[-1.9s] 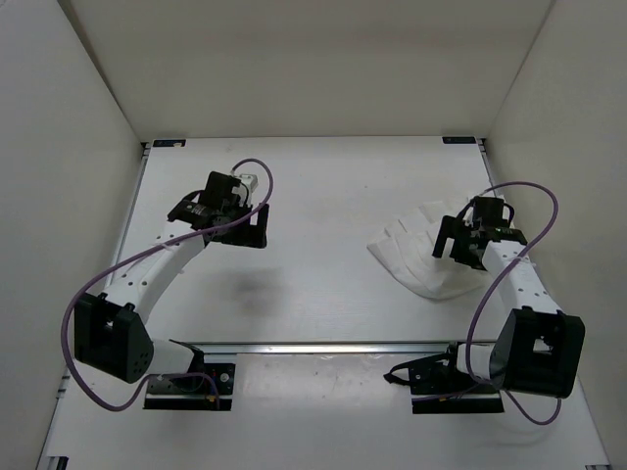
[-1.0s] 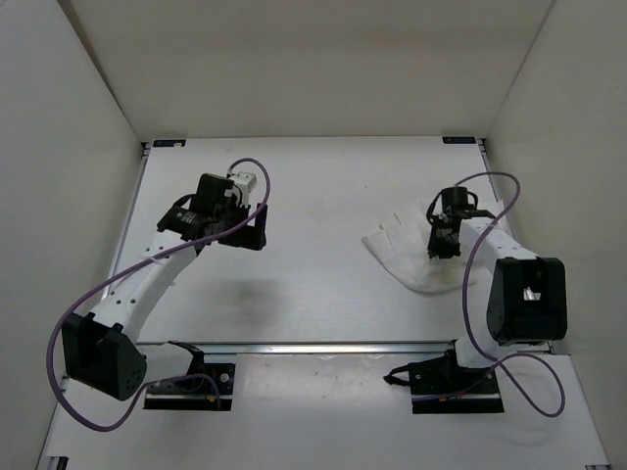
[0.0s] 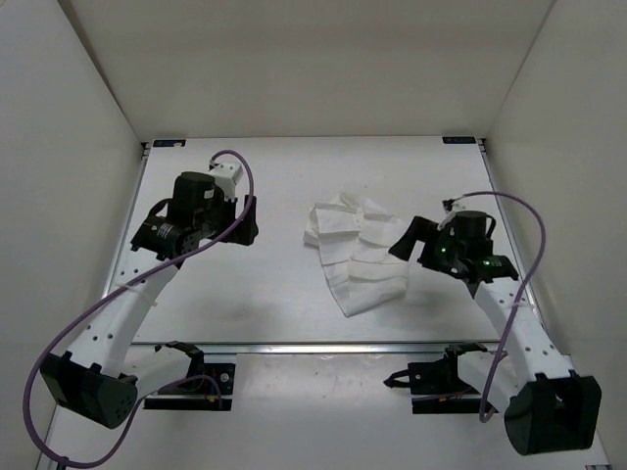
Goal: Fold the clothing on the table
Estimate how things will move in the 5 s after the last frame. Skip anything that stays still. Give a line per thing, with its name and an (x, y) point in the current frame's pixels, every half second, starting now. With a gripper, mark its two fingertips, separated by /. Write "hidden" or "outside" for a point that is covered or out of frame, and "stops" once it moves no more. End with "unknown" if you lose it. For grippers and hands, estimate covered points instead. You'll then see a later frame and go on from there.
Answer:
white pleated skirt: (359, 252) (359, 252) (359, 252) (340, 224) (321, 196) (335, 243) (338, 245) (338, 245) (344, 251) (350, 258) (365, 272)
robot's left gripper: (225, 223)/(258, 231) (235, 229)/(267, 238) (235, 234)/(266, 242) (234, 233)/(265, 242) (214, 210)/(249, 216) (223, 205)/(257, 212) (243, 232)/(274, 237) (245, 234)/(275, 238) (246, 236)/(274, 239) (265, 225)/(289, 226) (313, 218)/(334, 225)
robot's right gripper: (390, 250)/(416, 258) (356, 277)/(385, 275) (342, 286)/(369, 282) (349, 273)/(349, 273) (305, 165)/(305, 165) (411, 244)/(433, 255) (348, 213)/(370, 206) (312, 206)/(328, 194) (311, 206)/(311, 206) (363, 216)/(363, 216) (395, 262)/(395, 262)

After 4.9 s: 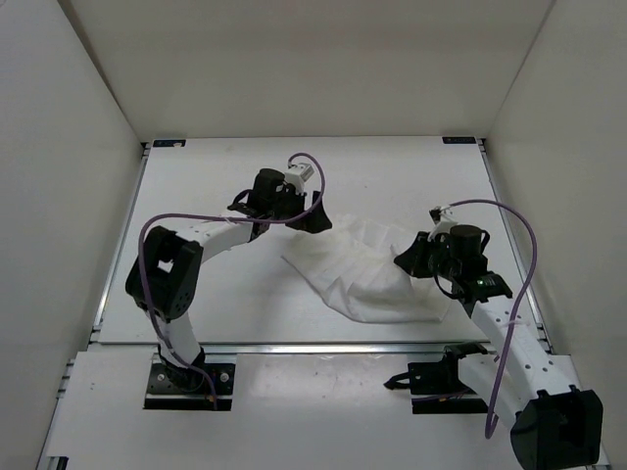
white pleated skirt: (364, 272) (366, 274) (366, 267) (352, 223) (331, 243) (323, 269) (317, 238) (319, 231) stops
robot's left gripper: (309, 217)/(331, 225) (324, 225)/(340, 231) (332, 222)/(332, 222) (270, 101)/(271, 102) (230, 175)/(231, 177) (264, 208)/(265, 208) (269, 177)/(270, 177) (256, 156)/(281, 152) (264, 164)/(287, 158) (262, 171)/(284, 162) (265, 169)/(285, 160)
robot's right gripper: (395, 260)/(395, 260) (393, 266)/(393, 266) (402, 244)/(402, 244) (431, 125)/(431, 125) (446, 181)/(446, 181) (385, 211)/(385, 211) (369, 181)/(369, 181) (369, 165)/(390, 166) (361, 162)/(380, 163) (360, 160)/(376, 162) (354, 164)/(370, 166)

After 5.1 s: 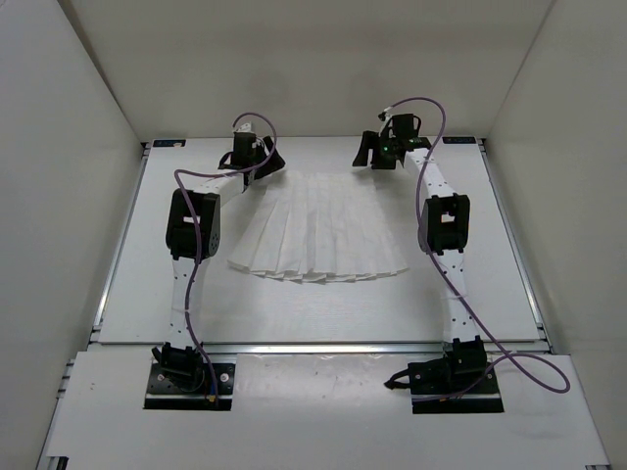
white pleated skirt: (319, 229) (319, 229) (318, 231) (343, 198) (312, 194) (315, 191) (327, 200) (326, 242) (329, 255) (334, 236) (335, 233)
robot's left gripper: (265, 170)/(285, 161) (270, 169)/(288, 162) (280, 170)/(280, 170) (293, 144)/(293, 144) (251, 121)/(251, 121) (258, 200)/(258, 200) (275, 106)/(275, 106) (275, 218)/(275, 218) (266, 227)/(266, 227) (272, 193)/(295, 194) (267, 191)/(281, 192)
robot's right gripper: (354, 165)/(370, 166) (357, 168)/(369, 170) (363, 173)/(363, 173) (383, 131)/(383, 131) (376, 120)/(377, 120) (380, 198)/(380, 198) (388, 101)/(388, 101) (379, 235)/(379, 235) (373, 246)/(373, 246) (372, 210)/(379, 211) (374, 200)/(386, 200)

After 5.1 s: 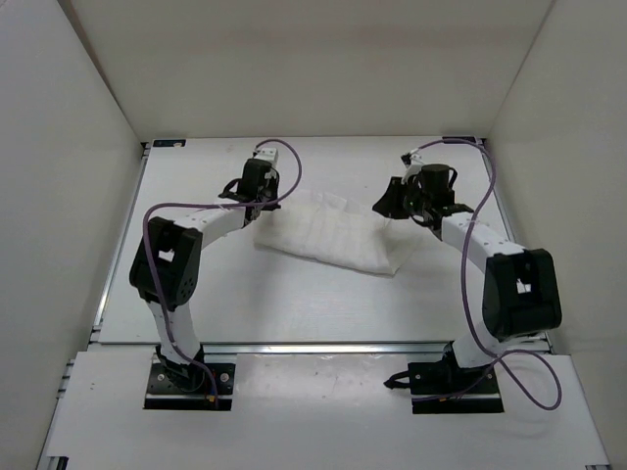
white pleated skirt: (335, 233) (335, 233) (333, 230) (335, 231) (335, 231) (335, 230) (335, 226) (334, 224) (330, 216) (325, 228) (315, 237)
robot's left gripper: (274, 198)/(277, 198) (285, 228)/(285, 228) (284, 233)/(284, 233) (284, 240)/(290, 240) (267, 226)/(285, 226) (274, 232)/(275, 232) (280, 231)/(281, 231) (291, 230)/(292, 230) (307, 230)/(308, 229) (311, 238)/(312, 237) (293, 242)/(299, 239)
robot's right gripper: (373, 208)/(375, 208) (360, 251)/(360, 251) (375, 245)/(375, 245) (376, 227)/(392, 229) (384, 244)/(411, 244) (388, 241)/(413, 241) (391, 231)/(392, 231) (376, 203)/(377, 203) (328, 209)/(329, 208) (304, 224)/(304, 224) (296, 238)/(313, 234)

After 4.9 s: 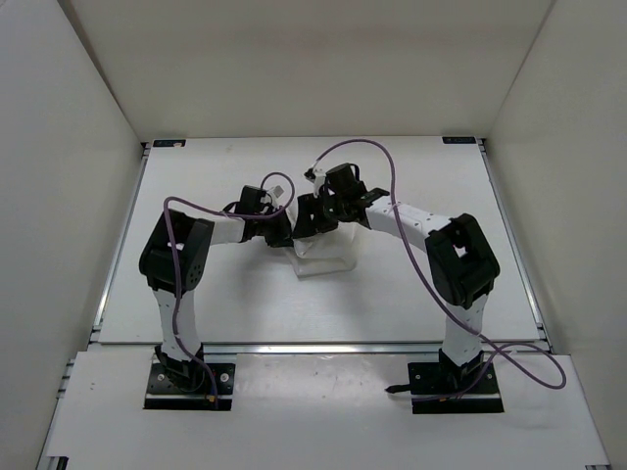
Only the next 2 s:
robot's left gripper: (301, 243)/(303, 242) (273, 219)/(284, 213) (306, 218)/(306, 218) (305, 258)/(305, 258) (269, 215)/(297, 213)
robot's right gripper: (294, 236)/(305, 233) (317, 209)/(328, 206) (333, 232)/(333, 232) (345, 247)/(345, 247) (351, 212)/(372, 209)

